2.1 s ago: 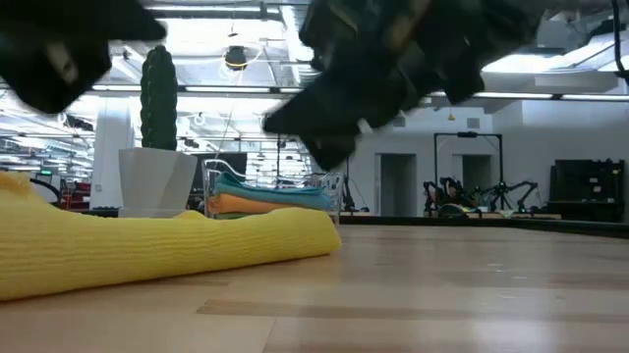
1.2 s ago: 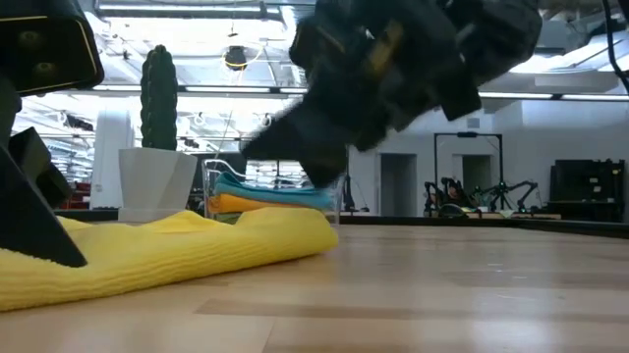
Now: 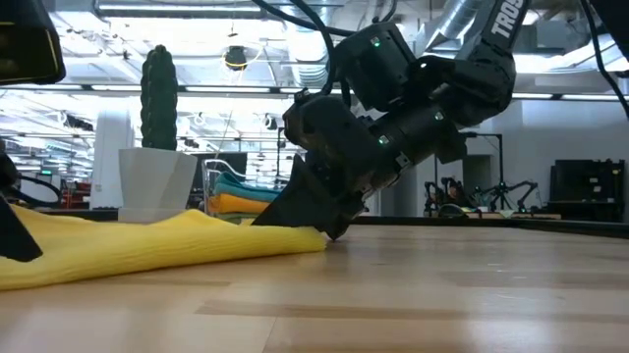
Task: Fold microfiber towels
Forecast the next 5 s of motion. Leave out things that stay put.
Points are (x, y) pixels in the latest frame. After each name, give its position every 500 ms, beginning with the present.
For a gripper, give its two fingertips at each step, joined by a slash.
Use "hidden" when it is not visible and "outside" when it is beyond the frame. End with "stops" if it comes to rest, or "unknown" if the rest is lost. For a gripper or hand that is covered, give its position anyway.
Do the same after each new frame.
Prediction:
robot's left gripper: (22, 267)/(22, 267) (108, 52)/(108, 52) (65, 255)/(65, 255) (62, 257)/(62, 257) (7, 248)/(7, 248) (34, 197)/(34, 197) (14, 68)/(14, 68) (89, 93)/(91, 91) outside/(40, 182) (3, 246)/(45, 224) (22, 242)/(47, 229)
robot's right gripper: (248, 245)/(249, 246) (248, 245)/(249, 246) (238, 215)/(239, 216) (258, 234)/(259, 235) (255, 173)/(256, 174) (269, 247)/(270, 247) (251, 139)/(252, 141) (225, 125)/(239, 139) (198, 188)/(220, 194) (203, 213)/(224, 216) (215, 229)/(231, 232)

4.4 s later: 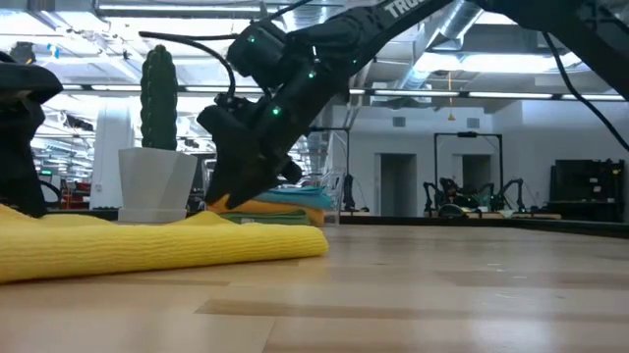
yellow microfiber towel: (136, 244) (140, 245) (139, 245) (139, 245) (139, 245) (139, 245) (139, 245) (139, 245) (147, 241) (154, 236) (162, 226)
robot's left gripper: (0, 246)/(43, 224) (16, 244)/(46, 229) (39, 234)/(57, 224) (54, 233)/(73, 223) (47, 202)/(65, 191) (40, 221)/(63, 206) outside/(44, 220) (44, 242)/(75, 226) (60, 236)/(65, 233) (85, 223)/(85, 223) (105, 181)/(105, 181)
robot's right gripper: (209, 204)/(229, 208) (211, 237)/(230, 238) (240, 193)/(259, 203) (228, 207)/(253, 214) (228, 206)/(252, 213) (229, 218)/(254, 224) (226, 219)/(252, 225) (232, 231)/(258, 236) (247, 236)/(248, 236) (249, 213)/(250, 214) (252, 184)/(252, 184)

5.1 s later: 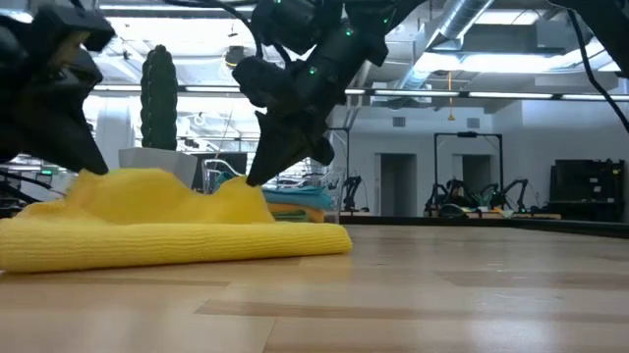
yellow microfiber towel: (163, 224) (164, 203) (166, 205) (158, 218) (144, 212) (135, 208) (123, 211) (122, 213) (121, 215) stops
robot's left gripper: (104, 174)/(104, 174) (119, 115)/(119, 115) (89, 115)/(89, 115) (28, 187)/(28, 187) (58, 138)/(58, 138) (37, 129)/(37, 129) (4, 149)/outside (152, 87)/outside (261, 151)/(249, 113) (250, 201)/(237, 178) (243, 234)/(231, 215)
robot's right gripper: (253, 185)/(254, 185) (285, 156)/(285, 157) (326, 168)/(326, 168) (336, 200)/(336, 201) (339, 190)/(342, 196) (355, 185)/(358, 193) (340, 125)/(367, 156) (184, 93)/(246, 153) (187, 199)/(229, 216) (185, 212)/(224, 224) (166, 186)/(205, 199)

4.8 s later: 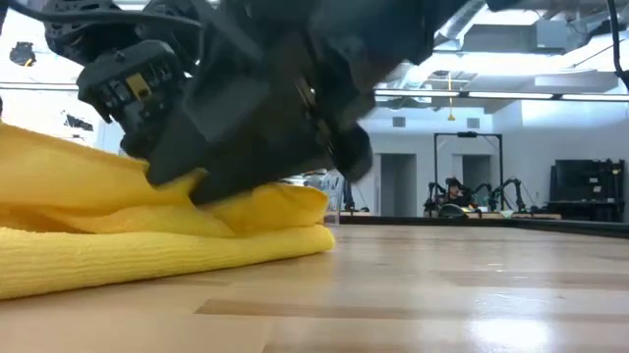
yellow microfiber towel: (120, 216) (122, 226) (121, 226) (120, 227) (120, 228) (120, 230) (120, 232) stops
robot's left gripper: (240, 236)/(228, 217) (244, 234)/(232, 216) (248, 234)/(237, 216) (249, 233)/(238, 216) (246, 232)/(235, 213) (252, 176)/(242, 133) (203, 189)/(184, 153) (152, 265)/(129, 248) (141, 273)/(115, 254) (142, 271)/(122, 246) (152, 265)/(138, 235)
robot's right gripper: (159, 187)/(202, 205) (175, 219)/(210, 225) (192, 226)/(193, 226) (130, 152)/(144, 159) (137, 18)/(184, 81) (225, 132)/(245, 148) (279, 218)/(291, 223) (276, 222)/(288, 227) (290, 112)/(309, 136) (276, 215)/(303, 219) (292, 272)/(306, 269)

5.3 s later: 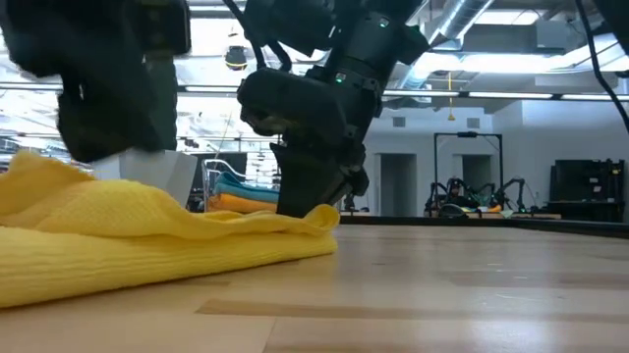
yellow microfiber towel: (126, 233) (204, 205) (246, 160) (260, 147) (255, 151) (252, 156) (261, 169) (267, 178) stops
robot's left gripper: (155, 151)/(147, 107) (146, 21)/outside (136, 47)/(134, 20) (139, 53)/(138, 29) (139, 56)/(139, 31) (145, 57)/(146, 34) (145, 57)/(146, 35) (146, 61)/(147, 39) (146, 61)/(147, 40) (151, 61)/(152, 42) outside
robot's right gripper: (294, 271)/(295, 271) (275, 166)/(275, 166) (269, 116)/(270, 116) (281, 111)/(281, 112) (244, 104)/(244, 104) (275, 125)/(275, 125) (285, 148)/(291, 151) (299, 122)/(312, 128) (238, 119)/(245, 124) (244, 162)/(249, 165) outside

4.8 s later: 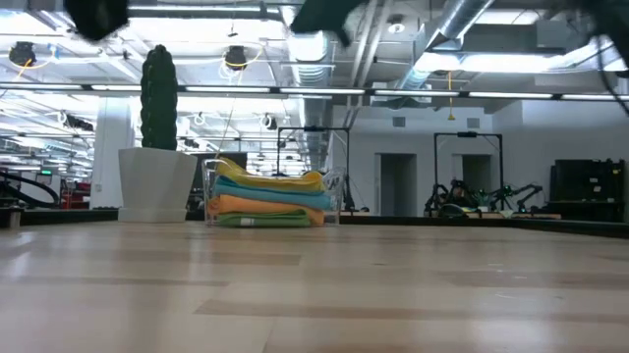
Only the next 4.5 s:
robot's left gripper: (156, 4)/outside outside outside outside outside outside outside (156, 65)/(147, 46) (168, 100)/(166, 85) (169, 100)/(167, 87)
robot's right gripper: (282, 43)/(285, 48) outside outside (490, 7)/(485, 18) outside outside (510, 21)/(509, 27) (493, 79)/(493, 82) (483, 106)/(485, 109) (483, 109)/(485, 112)

